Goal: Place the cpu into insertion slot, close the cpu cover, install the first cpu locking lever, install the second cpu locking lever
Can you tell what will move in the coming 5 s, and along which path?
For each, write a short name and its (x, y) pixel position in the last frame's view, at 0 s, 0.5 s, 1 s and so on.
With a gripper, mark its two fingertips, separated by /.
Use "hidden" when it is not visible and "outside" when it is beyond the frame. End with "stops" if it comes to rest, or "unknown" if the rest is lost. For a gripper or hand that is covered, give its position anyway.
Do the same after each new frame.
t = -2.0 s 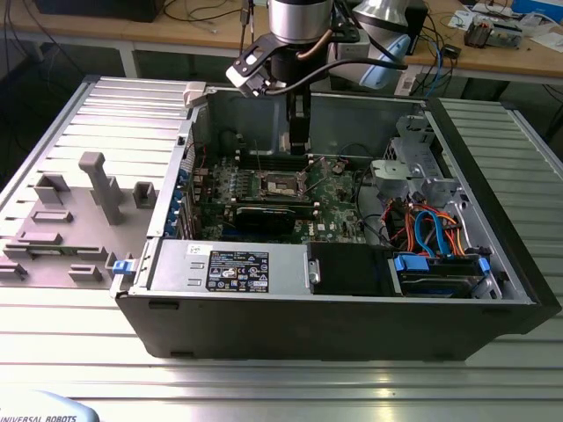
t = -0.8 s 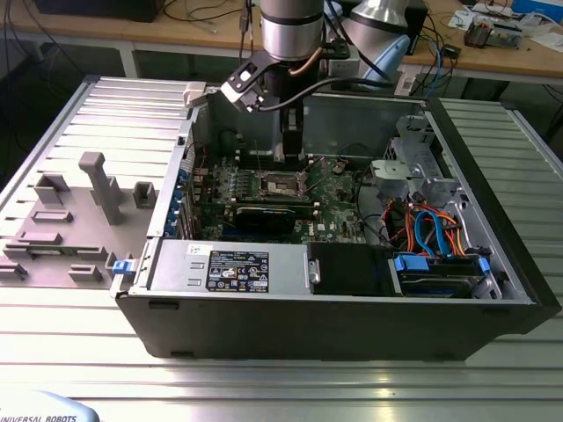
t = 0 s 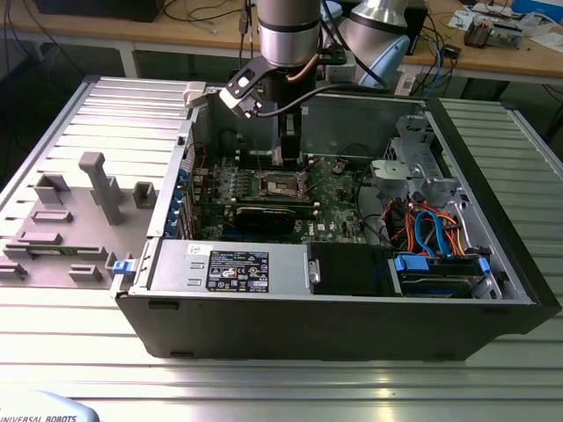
silver square CPU: (287, 157) (286, 158) (286, 158) (286, 160) (284, 161) (284, 165) (283, 168) (283, 172) (283, 173) stops
gripper: (289, 168)/(289, 151) (289, 168)/(289, 151) (289, 169)/(289, 151) (289, 169)/(289, 152) (289, 170)/(288, 153) (288, 175)/(287, 158) (287, 179)/(286, 162) (287, 183)/(286, 166) stops

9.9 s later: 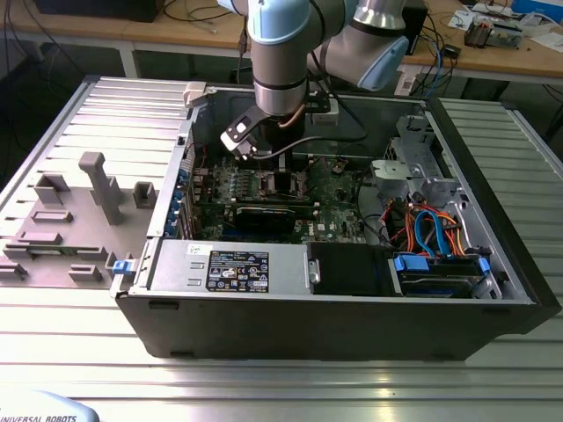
gripper: (283, 197)/(283, 180) (283, 197)/(283, 180) (283, 197)/(283, 178) (283, 196)/(283, 177) (283, 196)/(283, 176) (283, 196)/(283, 177) (283, 192)/(283, 172) (284, 186)/(283, 172) (284, 180)/(284, 178) stops

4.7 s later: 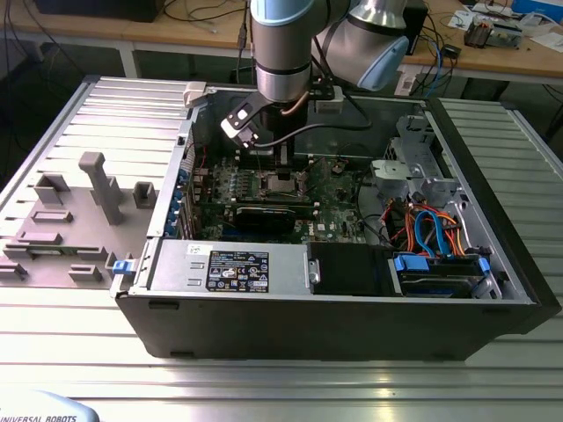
gripper: (284, 179)/(284, 179) (284, 179)/(284, 179) (284, 179)/(284, 179) (282, 179)/(282, 179) (282, 179)/(282, 179) (283, 180)/(283, 179) (283, 177)/(283, 177) (283, 170)/(283, 170) stops

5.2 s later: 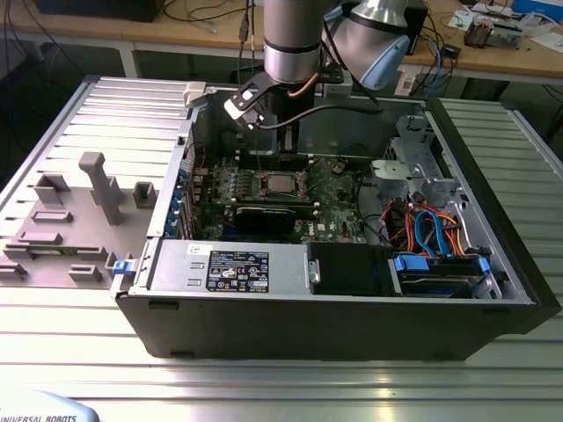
gripper: (285, 168)/(285, 168) (286, 167)/(286, 166) (296, 163)/(296, 163) (296, 161)/(296, 160) (296, 160)/(296, 160) (296, 161)/(296, 160) (300, 161)/(300, 160) (302, 159)/(302, 159) (314, 160)/(313, 160) (318, 161)/(318, 161) (323, 162)/(323, 162)

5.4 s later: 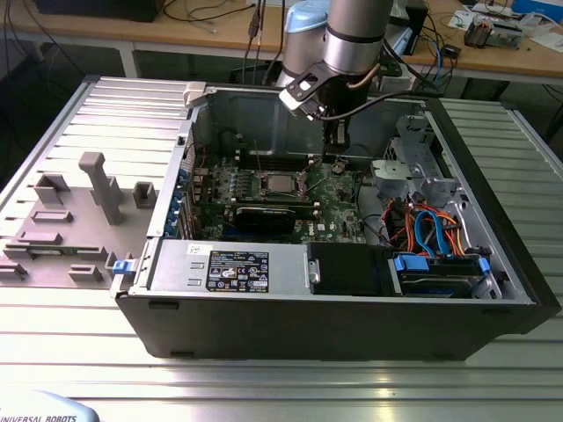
gripper: (329, 163)/(329, 162) (337, 165)/(337, 164) (338, 170)/(338, 170) (337, 171)/(337, 171) (335, 171)/(335, 171) (333, 171)/(333, 171) (333, 171)/(333, 171) (332, 171)/(332, 171) (330, 171)/(330, 170) stops

